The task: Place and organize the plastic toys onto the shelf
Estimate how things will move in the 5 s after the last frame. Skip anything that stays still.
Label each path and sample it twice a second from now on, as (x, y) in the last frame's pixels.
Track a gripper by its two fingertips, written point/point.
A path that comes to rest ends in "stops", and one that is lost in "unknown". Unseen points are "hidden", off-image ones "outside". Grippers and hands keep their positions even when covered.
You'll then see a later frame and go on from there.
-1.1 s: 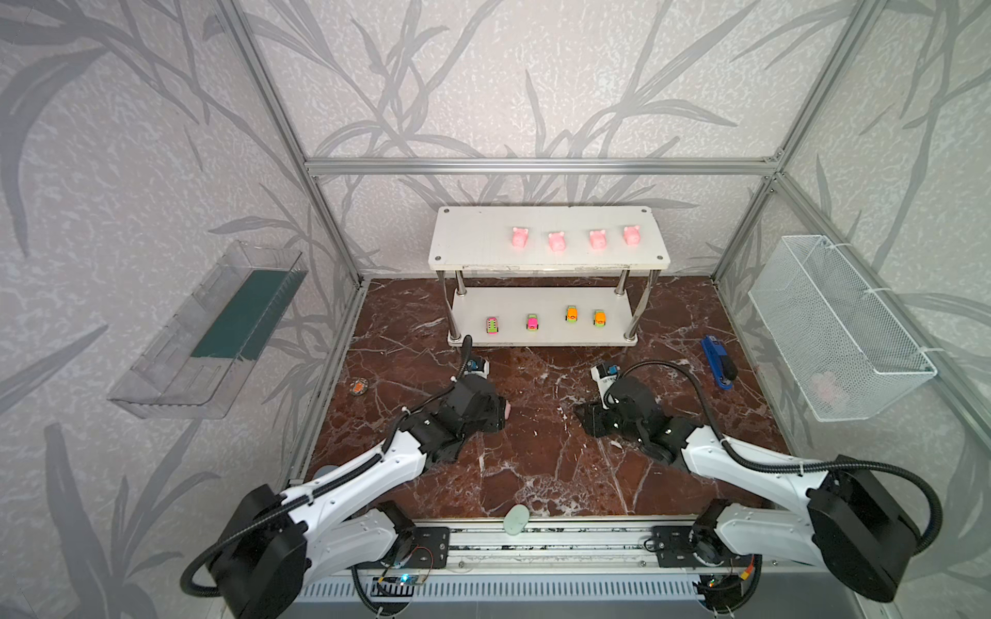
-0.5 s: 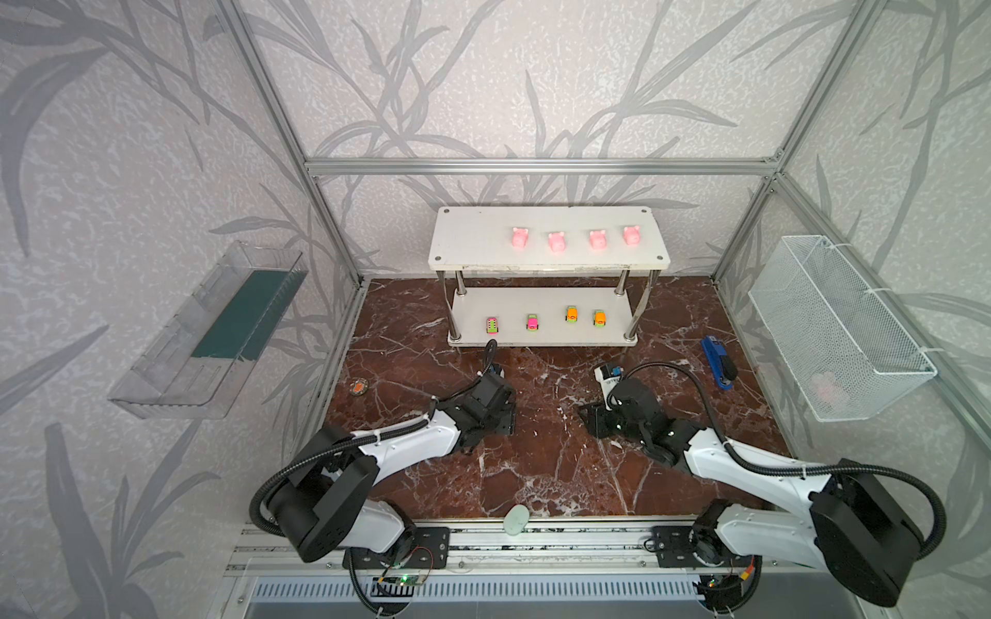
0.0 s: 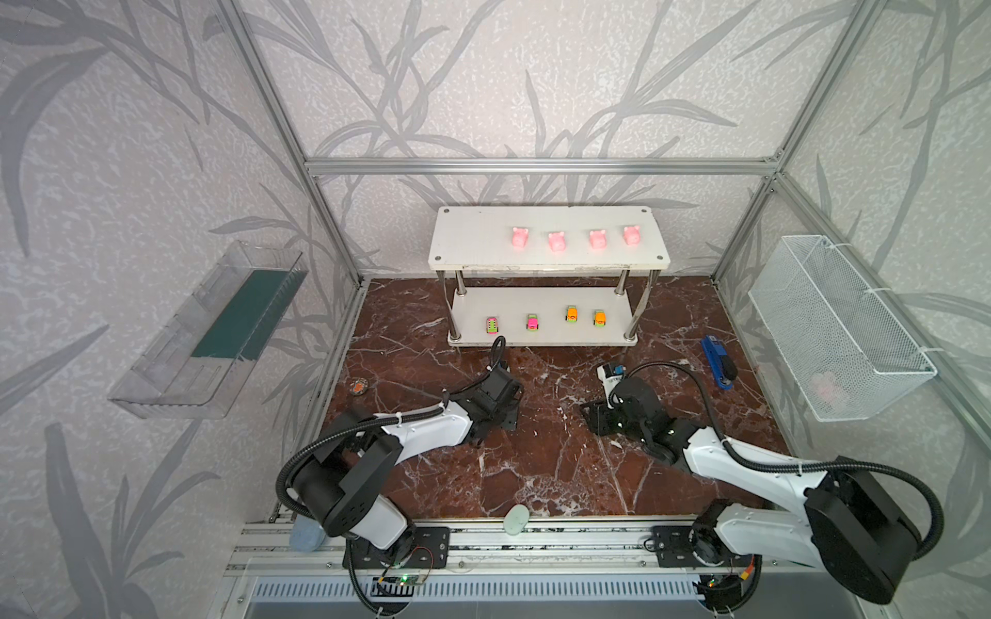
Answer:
robot's left gripper: (497, 409)/(515, 411) (499, 412)/(510, 413) (499, 404)/(508, 405) (478, 299)/(489, 299) (478, 240)/(490, 239) (471, 237)/(482, 237) (464, 239)/(477, 239) (460, 238)/(482, 237) (447, 220)/(477, 216) (392, 279)/(431, 274) (382, 371)/(417, 365)
robot's right gripper: (581, 408)/(597, 405) (582, 408)/(599, 405) (583, 408)/(599, 406) (582, 411)/(598, 408) (581, 411)/(597, 409) (581, 412)/(597, 409) (582, 413)/(598, 411) (583, 415)/(599, 413) (584, 411)/(600, 408) (610, 393)/(629, 391) (636, 384)/(656, 384)

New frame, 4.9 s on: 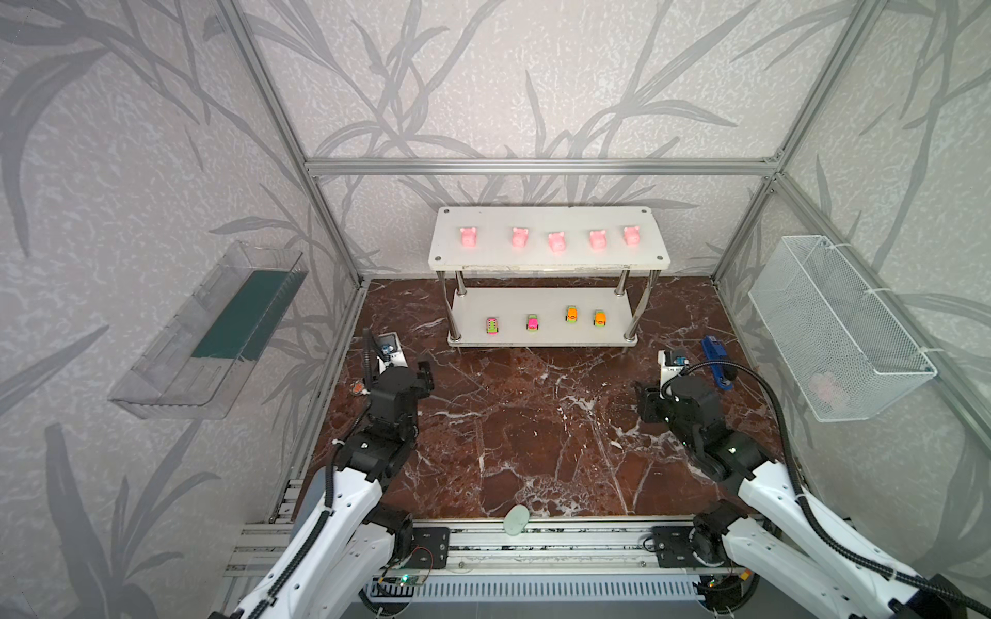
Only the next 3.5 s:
robot's right gripper: (635, 383)/(655, 383) (637, 382)/(659, 381) (661, 356)/(683, 358) (660, 358)/(681, 359) (645, 355)/(680, 354) stops

